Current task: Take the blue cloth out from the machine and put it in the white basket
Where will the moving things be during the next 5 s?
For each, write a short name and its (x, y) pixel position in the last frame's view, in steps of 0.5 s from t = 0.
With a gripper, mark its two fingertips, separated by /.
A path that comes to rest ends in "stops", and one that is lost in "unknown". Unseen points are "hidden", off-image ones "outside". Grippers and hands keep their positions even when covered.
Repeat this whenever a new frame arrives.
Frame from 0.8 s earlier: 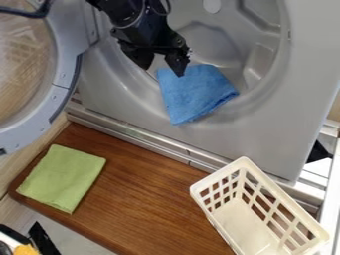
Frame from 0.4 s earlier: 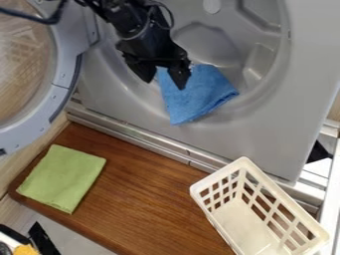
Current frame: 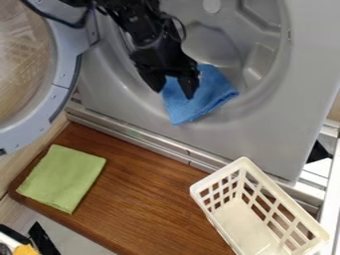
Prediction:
blue cloth: (194, 92) (195, 94) (196, 92) (196, 91) (195, 83) (197, 80) (202, 97) (224, 127) (229, 163) (238, 208) (237, 220)
black robot gripper: (158, 92)/(190, 99) (168, 108)/(199, 116) (173, 114)/(193, 120) (176, 115)/(187, 120) (177, 98)/(187, 103) (178, 84)/(188, 89) (180, 100)/(189, 104) (200, 134)/(209, 139) (205, 164)/(213, 169) (215, 200)/(223, 205) (222, 201)/(236, 212)

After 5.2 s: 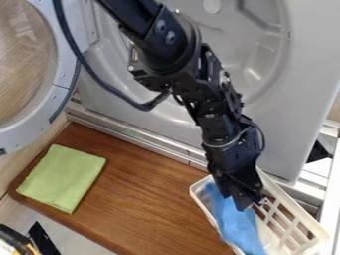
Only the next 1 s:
black robot gripper: (224, 198)/(241, 211) (211, 175)/(238, 198) (207, 147)/(237, 171)

